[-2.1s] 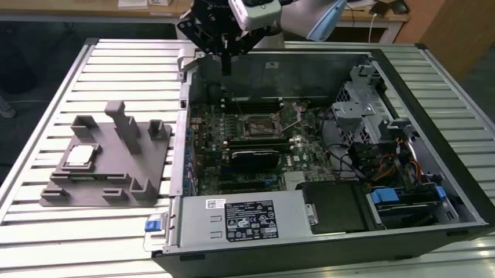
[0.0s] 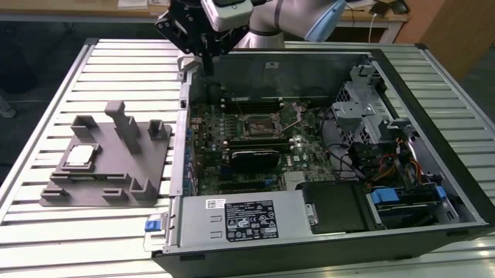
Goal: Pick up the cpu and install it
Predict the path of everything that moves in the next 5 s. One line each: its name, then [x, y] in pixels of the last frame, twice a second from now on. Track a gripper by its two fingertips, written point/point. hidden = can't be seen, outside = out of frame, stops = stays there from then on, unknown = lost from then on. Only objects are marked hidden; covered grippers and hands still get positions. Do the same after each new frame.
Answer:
gripper: [211, 78]/[211, 78] [207, 78]/[206, 78] [202, 78]/[202, 78] [200, 78]/[200, 78] [198, 78]/[197, 78] [194, 78]/[194, 78] [188, 79]/[188, 79] [182, 80]/[181, 80] [175, 81]/[175, 81] [168, 83]/[168, 83] [161, 85]/[161, 85]

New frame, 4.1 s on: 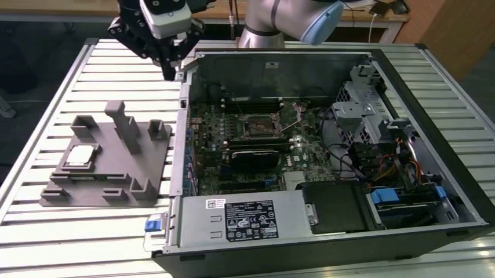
gripper: [174, 81]/[173, 81] [167, 83]/[167, 83] [159, 85]/[159, 85] [152, 87]/[151, 87] [145, 89]/[145, 89] [139, 91]/[139, 91] [133, 94]/[133, 94] [128, 96]/[128, 96] [123, 98]/[122, 98] [117, 100]/[116, 100] [111, 102]/[111, 102]

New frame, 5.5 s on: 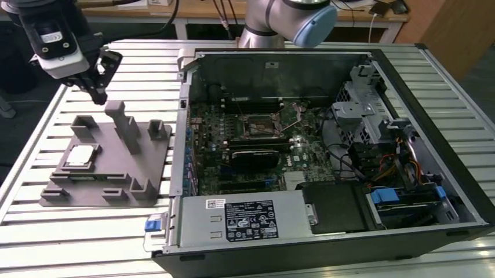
gripper: [106, 104]/[105, 104] [100, 106]/[100, 106] [94, 108]/[94, 108] [90, 110]/[89, 110] [86, 112]/[86, 112] [84, 115]/[83, 115] [83, 116]/[83, 116] [83, 116]/[83, 116] [83, 116]/[83, 116] stops

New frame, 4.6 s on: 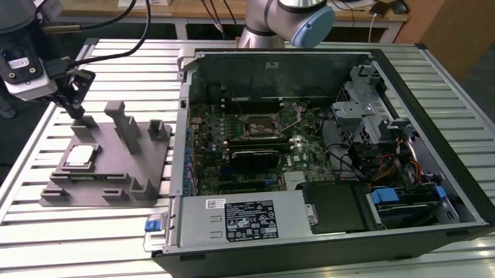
gripper: [83, 118]/[82, 118] [82, 120]/[81, 120] [80, 123]/[80, 123] [79, 125]/[78, 125] [78, 128]/[78, 128] [78, 131]/[77, 131] [78, 134]/[78, 134] [78, 137]/[77, 137] [77, 140]/[77, 140] [77, 142]/[77, 142] [78, 145]/[78, 145]

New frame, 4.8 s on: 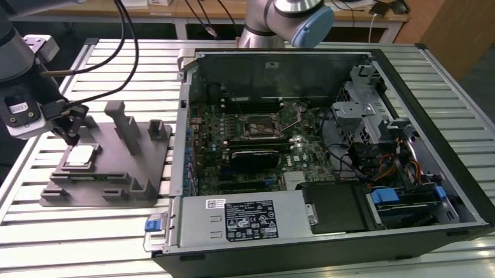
gripper: [78, 144]/[77, 144] [79, 146]/[78, 146] [80, 148]/[79, 148] [81, 151]/[80, 151] [81, 152]/[81, 152] stops

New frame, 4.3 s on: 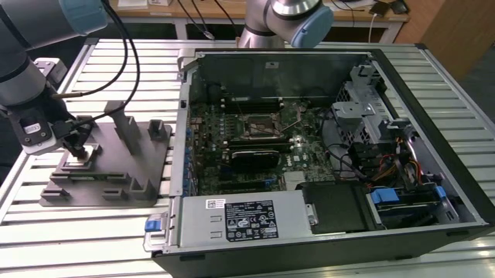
gripper: [83, 155]/[83, 155] [83, 155]/[82, 155] [84, 155]/[81, 155] [88, 155]/[76, 155] [93, 155]/[70, 154] stops

